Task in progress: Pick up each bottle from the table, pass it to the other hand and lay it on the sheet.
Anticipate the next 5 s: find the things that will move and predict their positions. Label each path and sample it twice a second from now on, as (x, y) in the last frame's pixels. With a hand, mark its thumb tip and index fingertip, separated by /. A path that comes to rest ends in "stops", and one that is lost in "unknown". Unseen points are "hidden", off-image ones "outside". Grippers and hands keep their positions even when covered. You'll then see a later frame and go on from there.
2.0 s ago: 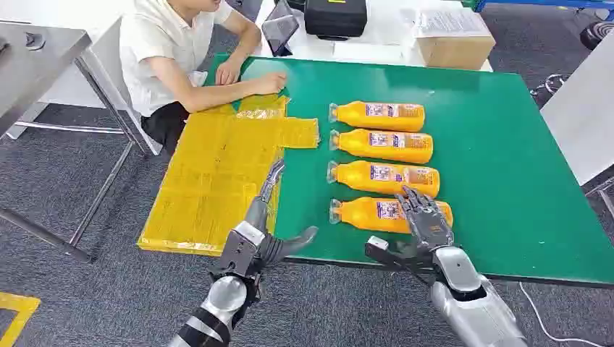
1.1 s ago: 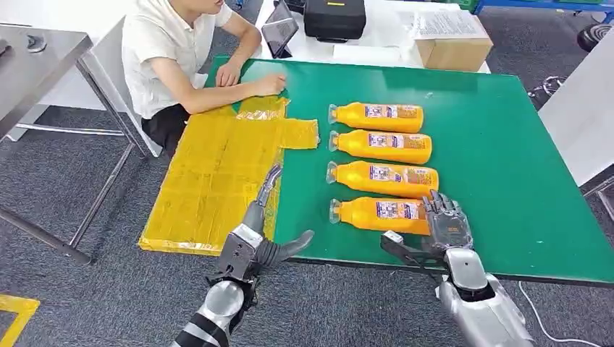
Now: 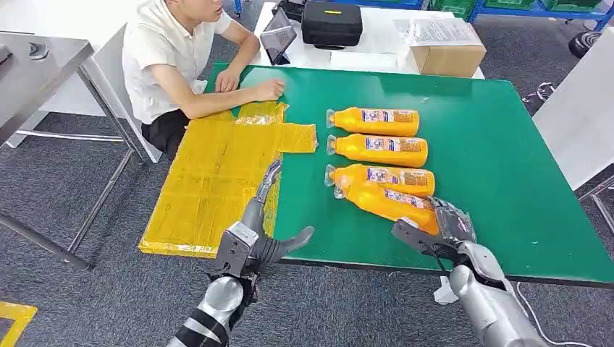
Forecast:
orange juice bottle: (394, 204) (372, 227) (341, 234) (304, 243) (285, 240) (271, 234) (268, 231) (242, 220) (207, 207) (223, 213) (238, 216)
left robot hand: (312, 228)/(280, 161) (289, 227)/(246, 172) (281, 256)/(251, 197) (294, 272)/(258, 223) (292, 265)/(254, 224) (286, 253)/(249, 220) (284, 248)/(246, 217) (262, 233)/(216, 210) (223, 218)/(184, 201) (231, 229)/(224, 194) (242, 231)/(248, 194)
right robot hand: (411, 226)/(428, 198) (393, 256)/(400, 221) (360, 272)/(371, 229) (328, 282)/(336, 235) (308, 283)/(316, 233) (290, 283)/(299, 229) (283, 290)/(296, 226) (320, 266)/(350, 205) (400, 250)/(449, 199) (402, 251)/(440, 203) (385, 252)/(416, 203)
seated person's left-in-image hand: (278, 81)/(284, 87) (277, 80)/(283, 85) (278, 77)/(284, 82) (278, 76)/(284, 81) (278, 76)/(284, 81) (278, 76)/(284, 81) (278, 76)/(284, 81) (280, 75)/(285, 81) (279, 75)/(284, 81) (277, 76)/(283, 81) (313, 127)/(316, 140)
operator's hand: outside outside outside outside outside outside outside outside (581, 97)/(560, 114) (586, 85)/(567, 103) (583, 88)/(566, 105)

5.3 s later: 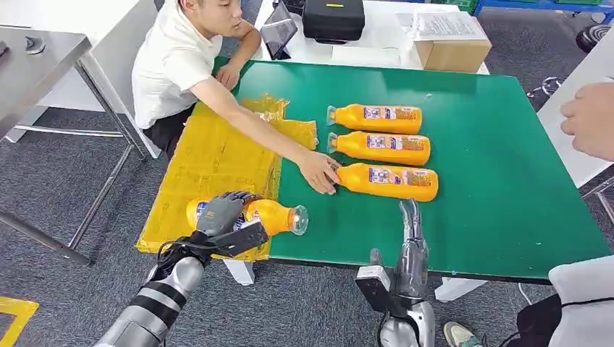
orange juice bottle: (246, 217) (252, 219) (253, 219) (251, 193) (247, 150) (246, 109) (251, 88) stops
orange juice bottle: (383, 179) (396, 209) (398, 217) (398, 217) (398, 217) (398, 217) (398, 217) (398, 217) (398, 215) (397, 210) (398, 205)
left robot hand: (248, 230)/(257, 196) (256, 238)/(267, 189) (259, 243)/(269, 189) (272, 242)/(274, 182) (292, 241)/(280, 172) (317, 245)/(295, 167) (343, 259)/(323, 179) (346, 258)/(326, 180) stops
right robot hand: (375, 251)/(403, 202) (372, 249)/(399, 203) (372, 248)/(398, 204) (369, 251)/(394, 206) (365, 257)/(389, 208) (377, 254)/(398, 203) (427, 232)/(439, 183) (423, 235)/(433, 186) (410, 236)/(422, 188) (408, 232)/(419, 188) (409, 226)/(418, 191)
seated person's left-in-image hand: (341, 166)/(341, 184) (347, 194)/(341, 214) (332, 180)/(334, 194) (296, 149)/(299, 162) (253, 120)/(246, 139) (222, 92)/(212, 114) (253, 90)/(256, 103) (284, 105)/(287, 113) (283, 100)/(286, 108) stops
seated person's right-in-image hand: (235, 80)/(228, 89) (236, 80)/(229, 90) (235, 80)/(228, 91) (236, 78)/(228, 89) (238, 75)/(228, 85) (241, 71)/(231, 80) (245, 71)/(238, 77) (244, 73)/(235, 79) stops

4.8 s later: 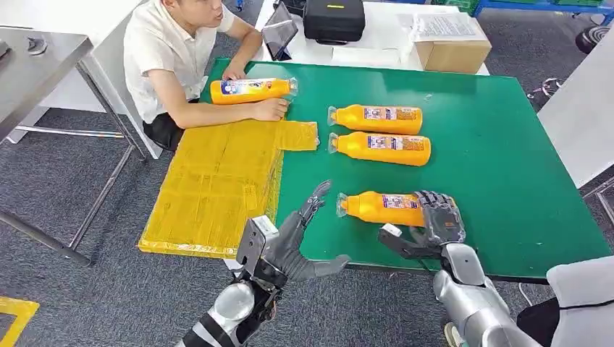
orange juice bottle: (397, 208) (398, 201) (392, 194) (357, 190) (318, 191) (303, 199) (287, 206) (278, 212) (271, 208) (259, 200) (231, 187)
orange juice bottle: (380, 147) (380, 147) (380, 147) (380, 147) (380, 147) (380, 147) (380, 147) (380, 147) (381, 147) (384, 148) (386, 186)
left robot hand: (348, 257)/(330, 181) (344, 254)/(325, 178) (295, 244)/(263, 183) (279, 246)/(246, 192) (294, 248)/(264, 196) (294, 239)/(260, 197) (294, 230)/(257, 199) (294, 224)/(255, 199) (286, 216)/(246, 195) (273, 202)/(230, 188) (256, 197)/(215, 163)
right robot hand: (409, 230)/(416, 193) (409, 220)/(419, 189) (394, 221)/(413, 189) (358, 224)/(380, 189) (325, 227)/(343, 190) (312, 235)/(328, 197) (299, 243)/(312, 204) (291, 249)/(304, 209) (284, 256)/(300, 207) (273, 268)/(293, 203) (295, 256)/(323, 196)
seated person's left-in-image hand: (283, 101)/(288, 107) (282, 97)/(286, 104) (279, 94)/(284, 101) (278, 95)/(284, 103) (279, 99)/(285, 107) (280, 100)/(286, 108) (281, 100)/(286, 109) (282, 101)/(287, 109) (304, 113)/(307, 124) (340, 133)/(340, 149) (342, 168)/(339, 185)

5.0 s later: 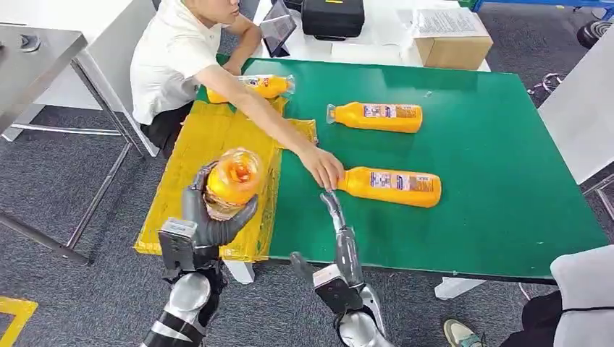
orange juice bottle: (231, 187) (248, 201) (251, 207) (241, 205) (237, 205) (242, 207) (244, 209) (244, 209) (244, 183) (245, 140) (246, 105)
orange juice bottle: (386, 186) (381, 220) (381, 220) (381, 220) (381, 220) (381, 220) (381, 220) (381, 220) (381, 218) (380, 215) (380, 212)
left robot hand: (256, 197)/(215, 163) (257, 217)/(261, 178) (263, 225)/(271, 188) (257, 223)/(265, 182) (260, 227)/(265, 176) (280, 229)/(278, 170) (306, 227)/(285, 158) (304, 233)/(270, 164) (313, 239)/(276, 171) (328, 245)/(296, 177) (341, 251)/(313, 182)
right robot hand: (295, 256)/(323, 196) (348, 236)/(373, 177) (326, 233)/(372, 180) (335, 232)/(389, 187) (345, 231)/(400, 190) (347, 233)/(402, 193) (356, 238)/(406, 196) (394, 248)/(421, 202) (407, 248)/(424, 200) (405, 242)/(420, 193) (403, 236)/(415, 188)
seated person's left-in-image hand: (342, 168)/(339, 185) (339, 189)/(337, 201) (286, 127)/(290, 136) (278, 115)/(283, 123) (280, 116)/(285, 124) (281, 116)/(286, 124) (272, 126)/(274, 135) (230, 178)/(221, 191) (219, 173)/(210, 186) (228, 130)/(226, 141) (238, 98)/(243, 107)
seated person's right-in-image hand: (240, 72)/(231, 79) (240, 72)/(231, 79) (239, 72)/(230, 79) (239, 72)/(230, 79) (239, 72)/(231, 79) (240, 73)/(231, 79) (239, 72)/(230, 79) (240, 72)/(232, 79) (244, 71)/(236, 78) (250, 71)/(242, 76) (253, 70)/(245, 75)
operator's hand: outside (604, 70)/(585, 86) (548, 80)/(534, 99) (537, 84)/(525, 103) (556, 80)/(543, 99) outside outside outside outside outside outside

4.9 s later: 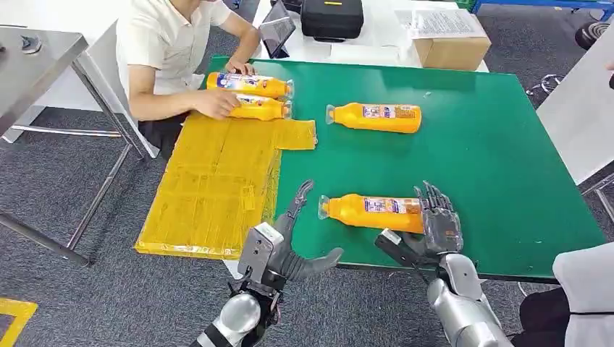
orange juice bottle: (380, 213) (380, 210) (380, 207) (365, 214) (336, 217) (300, 215) (273, 216) (259, 219) (252, 217) (250, 212) (239, 200)
left robot hand: (341, 250)/(312, 182) (343, 254)/(317, 183) (345, 257)/(321, 184) (299, 262)/(268, 206) (281, 264)/(249, 216) (289, 263)/(263, 215) (288, 252)/(260, 211) (284, 236)/(248, 210) (277, 231)/(238, 207) (273, 224)/(228, 204) (261, 214)/(216, 191)
right robot hand: (403, 237)/(416, 188) (402, 235)/(412, 190) (400, 232)/(408, 193) (383, 247)/(395, 209) (356, 254)/(367, 214) (325, 252)/(332, 210) (299, 254)/(305, 211) (285, 260)/(289, 215) (278, 261)/(284, 216) (261, 268)/(277, 208) (281, 262)/(302, 197)
seated person's left-in-image hand: (235, 96)/(240, 105) (250, 107)/(255, 115) (265, 119)/(269, 125) (268, 121)/(273, 127) stops
seated person's right-in-image hand: (254, 70)/(247, 75) (248, 69)/(240, 74) (241, 67)/(233, 73) (237, 69)/(229, 75) stops

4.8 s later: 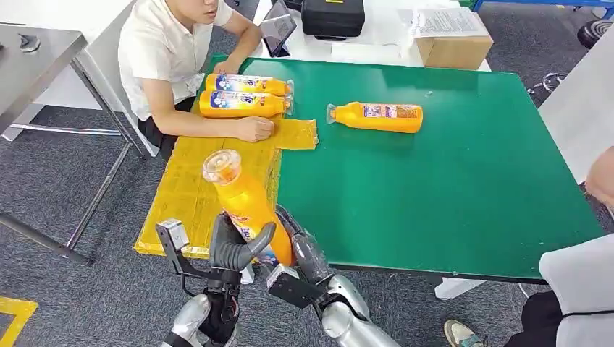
orange juice bottle: (250, 211) (215, 177) (229, 188) (249, 206) (253, 208) (254, 211) (244, 205) (235, 194) (239, 137) (242, 124) (242, 124)
orange juice bottle: (376, 117) (376, 117) (376, 117) (376, 117) (377, 123) (384, 210) stops
left robot hand: (273, 223)/(228, 203) (237, 195)/(192, 166) (242, 205)/(222, 172) (254, 221)/(260, 185) (263, 231)/(275, 180) (271, 233)/(280, 178) (296, 226)/(286, 162) (318, 221)/(291, 149) (316, 234)/(280, 164) (324, 241)/(289, 170) (331, 243)/(298, 170)
right robot hand: (259, 268)/(277, 208) (325, 248)/(353, 175) (372, 236)/(406, 166) (410, 226)/(449, 163) (396, 226)/(424, 167) (393, 229)/(421, 172) (373, 232)/(412, 178) (357, 238)/(402, 186) (392, 255)/(410, 208) (405, 250)/(420, 203) (400, 242)/(415, 198)
seated person's left-in-image hand: (270, 121)/(274, 127) (270, 121)/(275, 127) (270, 120)/(275, 127) (274, 118)/(279, 125) (348, 106)/(341, 122) (344, 186)/(333, 202) (292, 189)/(280, 209) (246, 185)/(233, 210) (256, 123)/(250, 147) (223, 137)/(229, 154) (208, 150)/(215, 165)
seated person's right-in-image hand: (237, 70)/(228, 76) (237, 70)/(228, 76) (237, 70)/(228, 75) (237, 69)/(228, 75) (238, 70)/(229, 76) (238, 70)/(229, 76) (238, 70)/(229, 76) (238, 70)/(229, 76) (243, 69)/(235, 74) (252, 68)/(246, 75) (245, 68)/(247, 72)
operator's hand: (600, 161)/(587, 186) (587, 98)/(564, 128) (572, 92)/(551, 117) (558, 96)/(541, 114) (581, 92)/(564, 111) outside outside outside outside (593, 86)/(609, 105) (591, 89)/(602, 108)

